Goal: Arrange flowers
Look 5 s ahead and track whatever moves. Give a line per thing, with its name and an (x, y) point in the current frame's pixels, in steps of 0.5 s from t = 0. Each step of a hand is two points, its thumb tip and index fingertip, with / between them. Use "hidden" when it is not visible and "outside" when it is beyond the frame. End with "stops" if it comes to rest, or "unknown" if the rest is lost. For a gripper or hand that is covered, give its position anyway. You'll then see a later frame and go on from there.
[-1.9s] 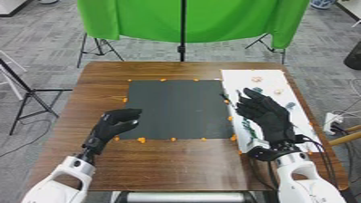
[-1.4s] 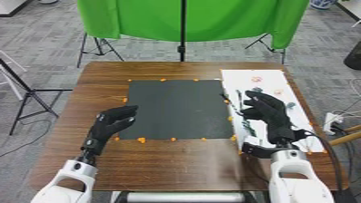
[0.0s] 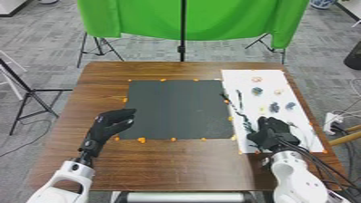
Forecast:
green leafy sprig: (250, 133) (250, 133) (245, 106) (182, 113) (153, 121) (148, 120) stops
branched yellow-green sprig: (296, 134) (296, 134) (296, 134) (296, 134) (296, 134) (296, 134) (296, 134) (296, 134) (296, 133) (296, 131) (258, 126)
left robot hand: (133, 121)/(136, 110) (133, 121)/(136, 110) (122, 113)/(125, 104) (100, 110)/(98, 103) (104, 110)/(102, 104) (110, 110)/(108, 103) (105, 112)/(103, 106) (100, 115)/(97, 109) (102, 116)/(99, 110) (105, 116)/(102, 111) (108, 117)/(106, 111)
right robot hand: (247, 136)/(259, 123) (248, 135)/(252, 125) (240, 104)/(249, 100) (179, 107)/(186, 103) (153, 114)/(160, 111) (157, 106)/(170, 104) (216, 98)/(230, 94) (275, 89)/(290, 84) (291, 102)/(303, 97) (296, 120)/(304, 116) (259, 123)/(265, 120)

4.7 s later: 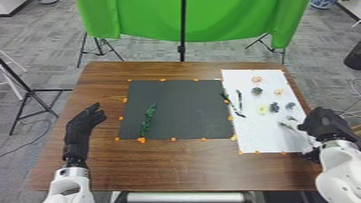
branched yellow-green sprig: (297, 130) (232, 123) (185, 118) (170, 118) (169, 121) stops
long dark green stem: (232, 105) (232, 105) (232, 105) (232, 105) (232, 105) hidden (232, 105) (232, 105) (231, 106) (229, 108) (219, 113)
left robot hand: (106, 117)/(104, 111) (109, 117)/(107, 111) (113, 118)/(111, 112) (116, 118)/(114, 112) (117, 118)/(115, 112) stops
right robot hand: (298, 127)/(305, 124) (233, 121)/(239, 118) (185, 116)/(191, 114) (169, 117)/(175, 114) (166, 115)/(175, 110) (194, 96)/(209, 90) (222, 96)/(241, 90) (223, 100)/(237, 92) (224, 104)/(233, 97) (225, 107)/(229, 102) (215, 109)/(222, 106)

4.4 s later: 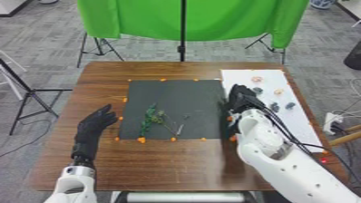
long dark green stem: (231, 107) (221, 112) (211, 117) (203, 121) stops
cream flower: hidden hidden hidden (262, 109) (262, 109) (262, 109) (262, 109) (262, 109) (262, 109) (262, 109) (231, 96)
left robot hand: (117, 119)/(115, 113) (119, 119)/(116, 112) (120, 119)/(117, 112) (121, 119)/(118, 112) (120, 119)/(118, 113) (120, 120)/(118, 113) (120, 120)/(118, 113) (120, 120)/(118, 113) (120, 120)/(117, 113) (119, 119)/(117, 112) (105, 116)/(102, 110)
right robot hand: (227, 107)/(231, 101) (217, 108)/(223, 105) (208, 110)/(216, 109) (201, 113)/(211, 112) (203, 118)/(216, 116) (201, 123)/(215, 119) (204, 119)/(218, 115) (235, 108)/(246, 102) (258, 107)/(266, 101) (258, 108)/(264, 104) (229, 94)/(233, 90)

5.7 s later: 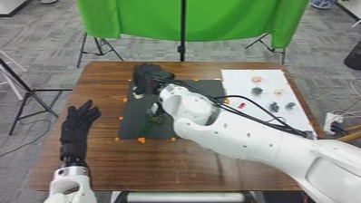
cream flower: (138, 93) (136, 109) (137, 114) stops
dark blue flower: (274, 107) (274, 107) (274, 107) hidden (274, 107) (274, 107) hidden hidden hidden hidden (154, 101)
left robot hand: (100, 113)/(98, 107) (100, 114)/(96, 108) (100, 115)/(96, 109) (99, 117)/(96, 111) (100, 119)/(96, 113) (102, 120)/(99, 114) (103, 122)/(99, 116) (104, 121)/(101, 115) (106, 118)/(104, 112) stops
right robot hand: (135, 92)/(136, 86) (134, 108)/(134, 102) (132, 111)/(134, 101) (197, 50)/(206, 38) (271, 85)/(281, 79) (264, 105)/(276, 101) (262, 101)/(267, 98) (213, 83)/(215, 79) (171, 82)/(170, 77) (157, 91)/(155, 86) (155, 97)/(152, 91)

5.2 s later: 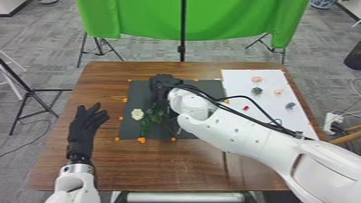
right robot hand: (154, 99)/(152, 92) (145, 84)/(148, 73) (236, 63)/(244, 53) (286, 97)/(295, 90) (276, 104)/(280, 99) (223, 97)/(225, 92) (160, 104)/(158, 98) (150, 112)/(148, 106) (153, 114)/(151, 107) (156, 114)/(152, 107) (152, 115)/(149, 105)

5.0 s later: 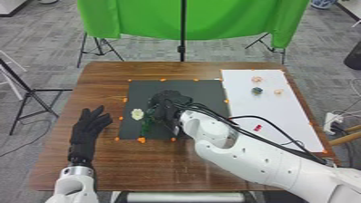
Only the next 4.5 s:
teal-blue flower: (257, 91) (257, 91) (257, 91) (254, 92) (252, 94) (226, 92) (176, 101) (176, 108) (176, 114) (175, 120)
right robot hand: (152, 115)/(149, 105) (160, 91)/(159, 76) (250, 66)/(260, 58) (249, 82)/(256, 75) (248, 98)/(252, 92) (222, 94)/(226, 88) (175, 103)/(177, 95) (200, 92)/(204, 82) (225, 80)/(231, 69) (245, 72)/(253, 59)

